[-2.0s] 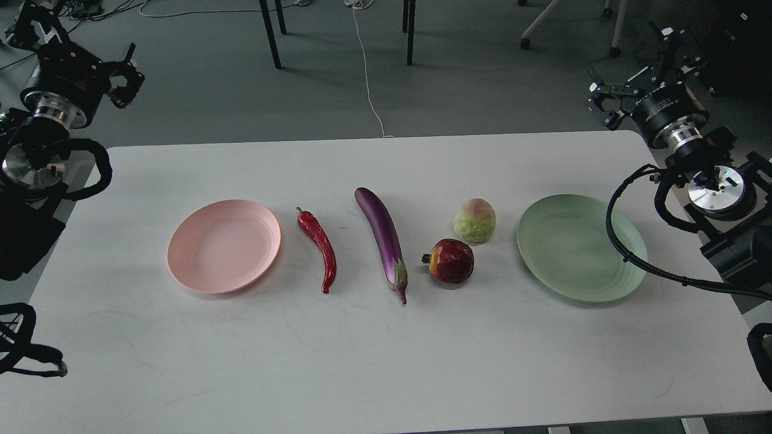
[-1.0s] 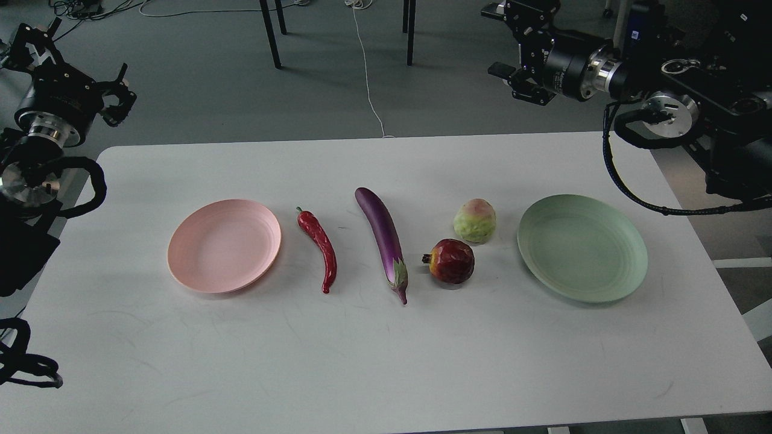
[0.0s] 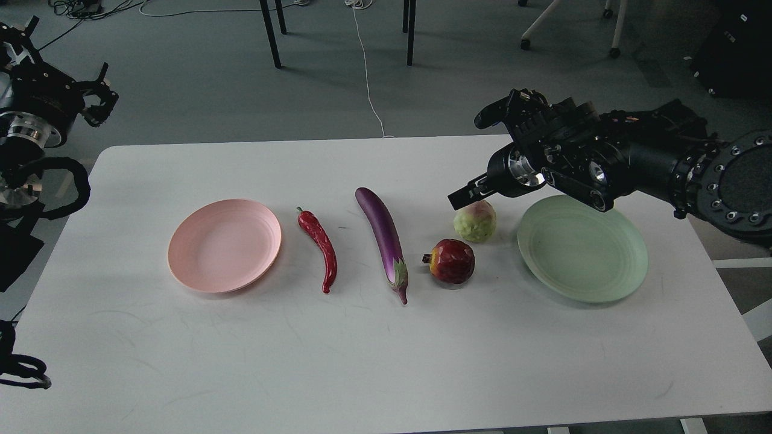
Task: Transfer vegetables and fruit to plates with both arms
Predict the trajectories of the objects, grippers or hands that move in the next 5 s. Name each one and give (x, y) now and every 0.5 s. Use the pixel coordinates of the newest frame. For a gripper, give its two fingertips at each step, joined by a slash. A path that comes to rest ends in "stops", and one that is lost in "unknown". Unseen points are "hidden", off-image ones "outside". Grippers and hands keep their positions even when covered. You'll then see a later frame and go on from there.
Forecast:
green and pink round fruit: (474, 221) (475, 218) (500, 185) (602, 219) (602, 235) stops
dark red pomegranate: (451, 262) (451, 262) (451, 262) (451, 262) (451, 262) (451, 262) (451, 262) (451, 262) (453, 257) (474, 224) (544, 227)
robot's left gripper: (33, 21)/(98, 60) (29, 28)/(94, 67) (18, 24)/(84, 63) (16, 20)/(83, 60) (21, 15)/(88, 56) (16, 14)/(83, 55) outside/(65, 50) outside/(56, 44) outside/(51, 43) outside/(46, 41) outside/(42, 41)
robot's right gripper: (453, 201)/(490, 184) (457, 221)/(478, 212) (490, 177)/(511, 169) (588, 221)/(611, 216) (585, 232)/(624, 224) (576, 198)/(620, 189) (445, 219)/(480, 196) (426, 257)/(456, 229) (440, 281)/(456, 263) (464, 229)/(479, 212) (536, 241)/(556, 226)

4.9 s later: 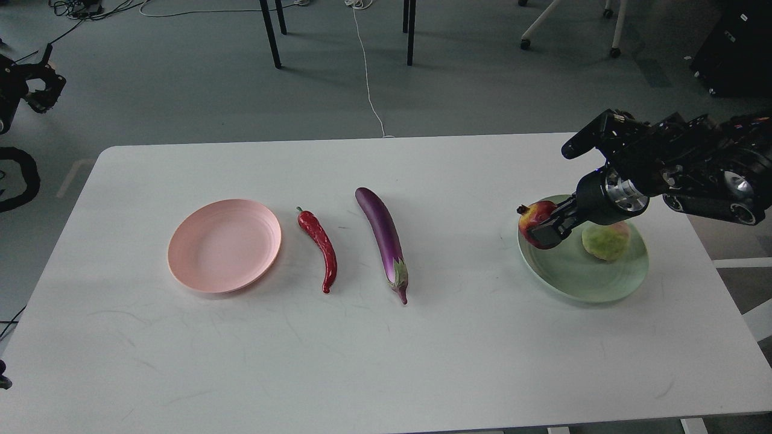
dark red pomegranate: (542, 224) (555, 241) (554, 248) stops
red chili pepper: (322, 247) (322, 247) (322, 247) (322, 247) (322, 247) (322, 247) (322, 247) (322, 247) (324, 247) (333, 241) (319, 195)
robot's left gripper: outside/(41, 41) outside/(42, 41) outside/(50, 43) outside/(176, 29) (349, 86)/(316, 100) (395, 218)/(360, 195) (351, 238)/(315, 217) (339, 252)/(303, 233) (345, 265)/(315, 247) (335, 259)/(327, 254) (313, 208)/(305, 203)
robot's right gripper: (533, 234)/(552, 218) (545, 256)/(578, 231) (561, 170)/(601, 153) (580, 32)/(597, 63) (709, 39)/(668, 95) (717, 86)/(670, 135) (703, 82)/(656, 133) (705, 75)/(655, 126) stops

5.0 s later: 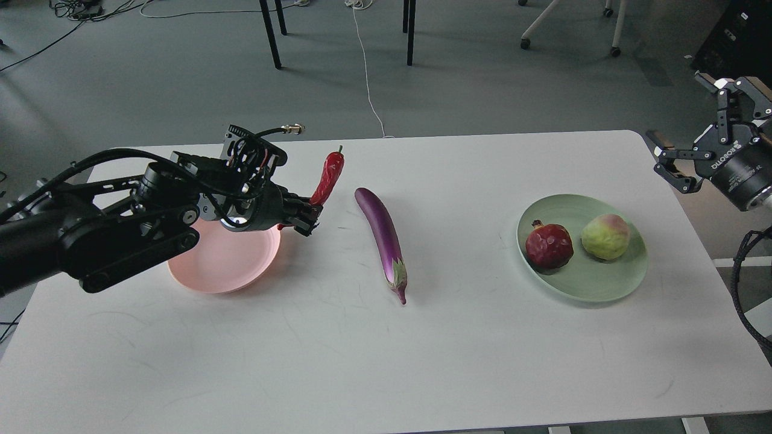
red chili pepper: (318, 193) (246, 230) (216, 249) (215, 248) (215, 248) (215, 248) (215, 248) (215, 248) (215, 248) (217, 247) (221, 242)
long purple eggplant: (385, 241) (385, 241) (385, 241) (385, 241) (385, 241) (379, 239) (347, 225) (315, 210) (237, 226) (224, 243) (212, 253)
robot's left gripper: (309, 205)/(301, 200) (197, 254)/(185, 249) (221, 255)/(184, 241) (344, 169)/(307, 152) (394, 219)/(358, 197) (407, 246)/(371, 227) (393, 245)/(374, 235) (365, 227)/(357, 222) (240, 226)/(231, 221) (236, 245)/(217, 236) (237, 236)/(206, 223)
robot's right gripper: (700, 75)/(652, 127) (699, 73)/(652, 125) (706, 72)/(658, 125) (737, 57)/(683, 111) (746, 60)/(691, 113) (738, 70)/(687, 123) (741, 72)/(690, 125) (740, 71)/(690, 125) (737, 72)/(687, 125) stops

